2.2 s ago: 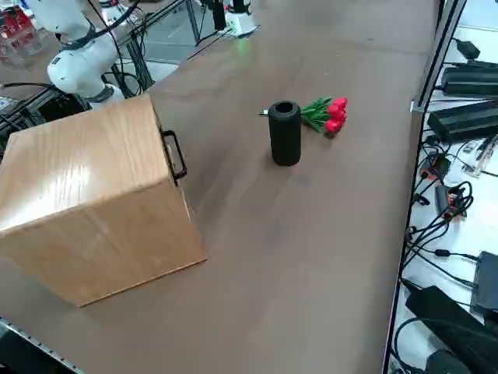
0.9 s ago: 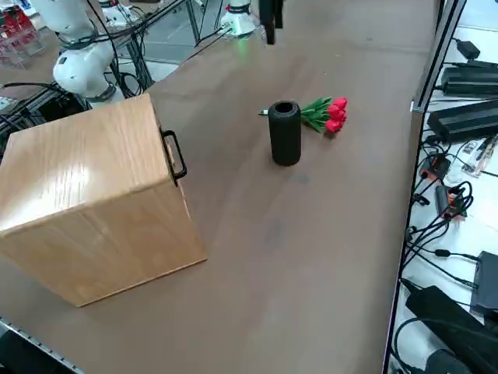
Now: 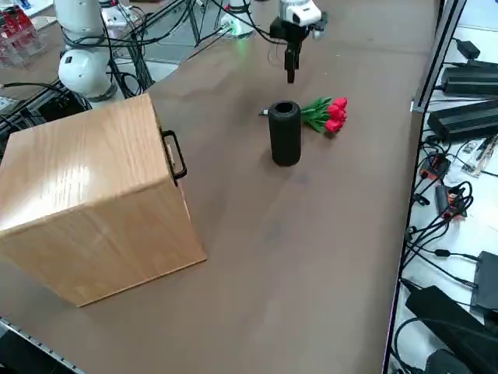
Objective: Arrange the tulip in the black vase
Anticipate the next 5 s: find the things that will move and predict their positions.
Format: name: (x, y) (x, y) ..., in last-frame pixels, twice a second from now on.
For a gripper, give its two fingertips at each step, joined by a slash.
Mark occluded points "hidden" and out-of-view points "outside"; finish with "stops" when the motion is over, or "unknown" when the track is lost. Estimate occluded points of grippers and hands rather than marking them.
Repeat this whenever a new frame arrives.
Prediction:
red tulip bouquet: (316, 115) (316, 115) (316, 115) (316, 115) (316, 115) (317, 113) (320, 110) (322, 106) (325, 96) (327, 79) (330, 62)
gripper: (291, 83)/(296, 70) (289, 98)/(296, 85) (288, 113)/(296, 100) (287, 118)/(296, 105) (286, 120)/(294, 109) (286, 122)/(292, 112) (289, 119)/(290, 117) (293, 113)/(294, 111) (298, 96)/(299, 94) (298, 80)/(299, 78) (295, 64)/(297, 63)

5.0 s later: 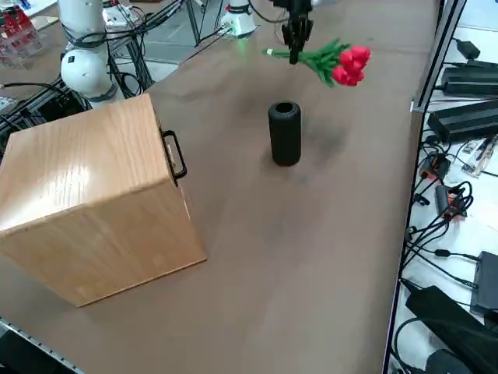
red tulip bouquet: (330, 62) (332, 50) (330, 31) (319, 17) (300, 9) (290, 9) (291, 19) (291, 28) (292, 32) (293, 36) (293, 44)
gripper: (295, 64)/(297, 63) (292, 55)/(295, 56) (289, 51)/(293, 52) (285, 43)/(289, 44) (282, 39)/(287, 39) (287, 46)/(291, 46) (285, 58)/(289, 58) (282, 67)/(286, 68) (284, 73)/(288, 74) (284, 79)/(288, 79) (287, 88)/(291, 89)

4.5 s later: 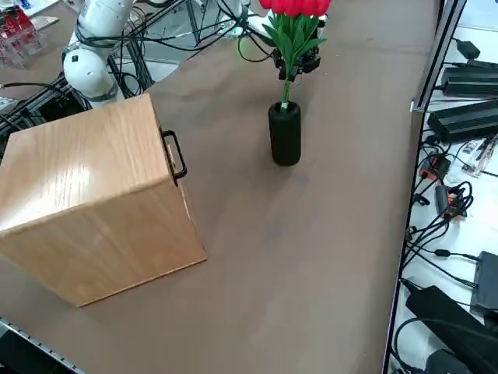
red tulip bouquet: (293, 36) (293, 44) (293, 52) (291, 63) (286, 77) (281, 90) stops
gripper: (284, 79)/(288, 79) (287, 88)/(291, 89) (288, 97)/(292, 97) (287, 102)/(291, 103) (285, 106)/(294, 108) (277, 101)/(305, 105) (278, 92)/(307, 96) (284, 70)/(312, 76) (289, 50)/(316, 57) (288, 37)/(317, 40) (278, 44)/(306, 42)

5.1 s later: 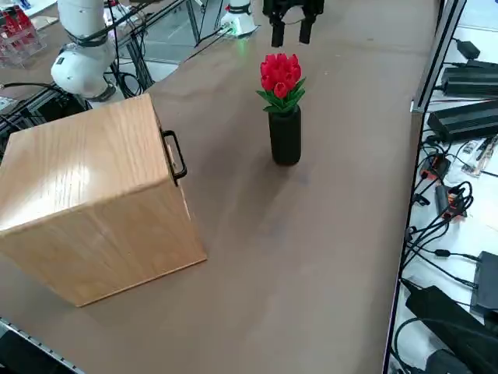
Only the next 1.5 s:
gripper: (275, 48)/(303, 44) (254, 67)/(281, 55) (235, 79)/(260, 61) (213, 62)/(236, 44)

